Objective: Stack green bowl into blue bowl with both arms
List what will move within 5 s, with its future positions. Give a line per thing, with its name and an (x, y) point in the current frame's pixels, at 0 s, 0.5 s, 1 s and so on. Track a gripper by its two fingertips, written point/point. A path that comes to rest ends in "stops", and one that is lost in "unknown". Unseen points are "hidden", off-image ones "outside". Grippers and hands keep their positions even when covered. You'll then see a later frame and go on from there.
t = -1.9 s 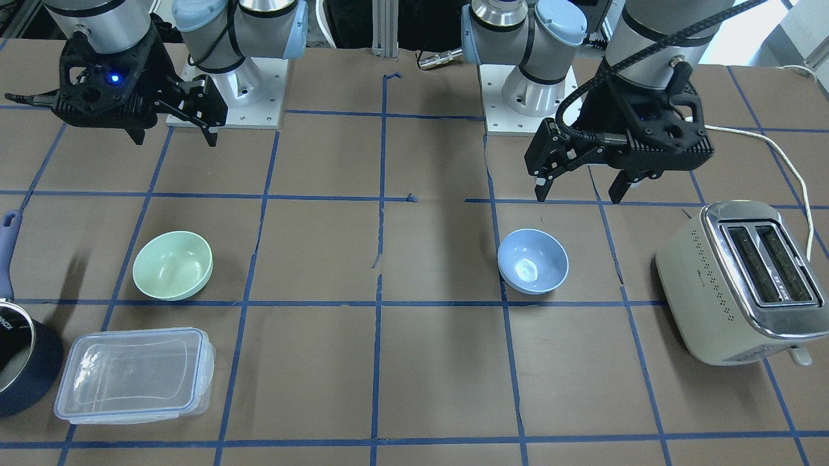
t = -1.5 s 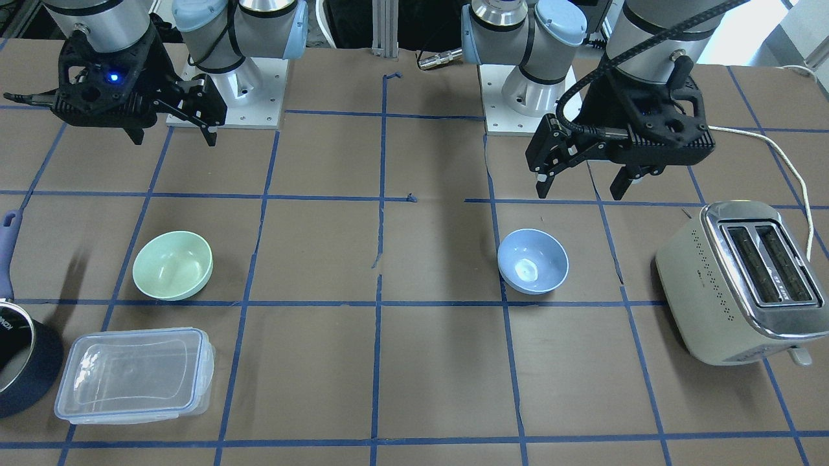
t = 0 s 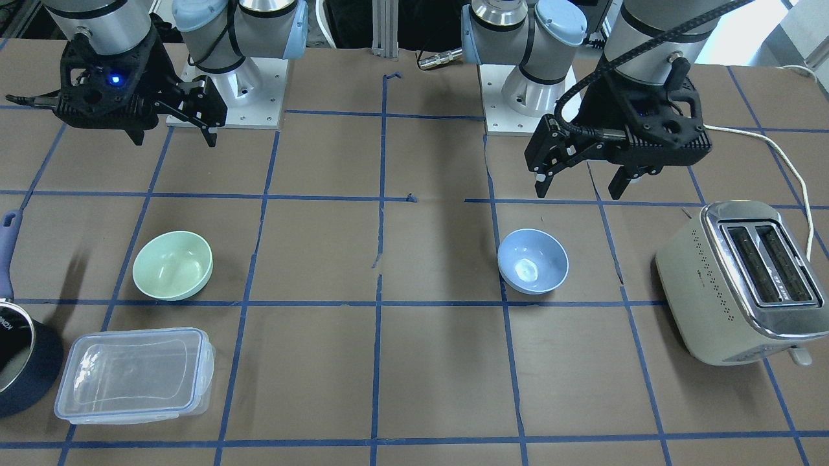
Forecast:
blue bowl: (532, 261) (532, 261) (532, 261) (532, 261) (511, 265) (467, 273) (423, 280) (384, 303) (380, 308) (376, 314) (374, 316)
robot's left gripper: (612, 192)/(544, 192) (620, 204)/(561, 204) (612, 239)/(564, 239) (586, 254)/(546, 254) (557, 256)/(548, 256) (527, 256)/(524, 256) (457, 274)/(454, 274) (419, 298)/(416, 298) (409, 306)/(405, 306) (440, 290)/(400, 293) (539, 240)/(484, 237)
robot's right gripper: (212, 142)/(145, 141) (210, 145)/(144, 142) (205, 150)/(139, 147) (165, 194)/(101, 188) (135, 235)/(77, 231) (134, 260)/(85, 255) (152, 271)/(107, 268) (162, 277)/(119, 274) (156, 277)/(142, 276) (151, 274)/(147, 274) (140, 273)/(137, 273)

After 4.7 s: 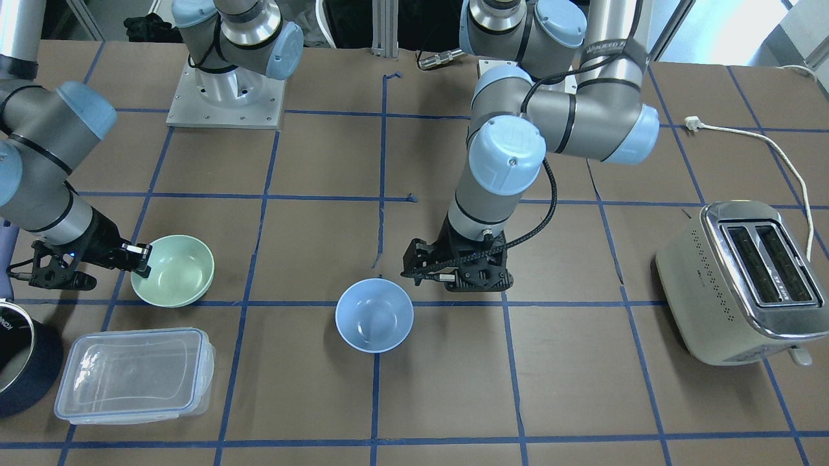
green bowl: (172, 271) (173, 277) (223, 290) (298, 304) (364, 315) (376, 313) stops
robot's left gripper: (473, 276)/(422, 277) (572, 219)/(514, 215) (612, 186)/(548, 182) (610, 188)/(545, 186) (605, 190)/(541, 188) stops
robot's right gripper: (149, 274)/(146, 274) (136, 276)/(133, 276) (190, 294)/(187, 294) (292, 313)/(290, 312) (338, 316)/(335, 316) (345, 313)/(342, 313) (347, 307)/(344, 307) (356, 314)/(331, 312) (326, 315)/(274, 308) (237, 272)/(179, 259) (215, 194)/(152, 181)

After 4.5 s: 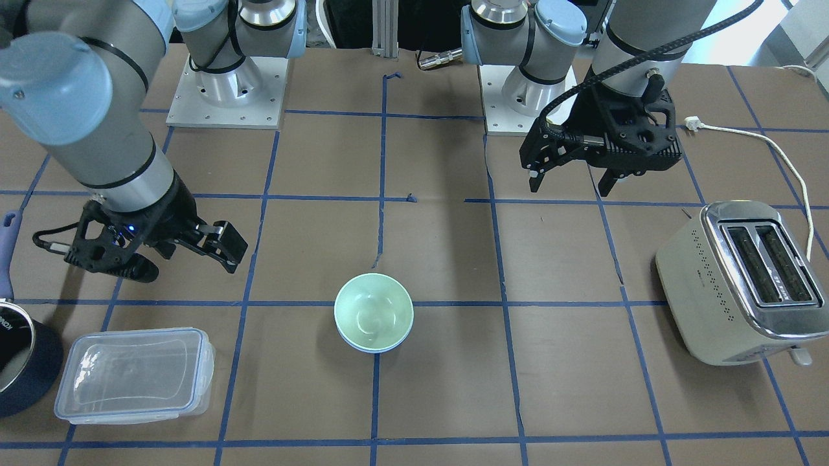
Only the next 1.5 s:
robot's right gripper: (234, 267)/(176, 254) (215, 191)/(152, 178) (217, 163)/(152, 155) (217, 155)/(151, 149)

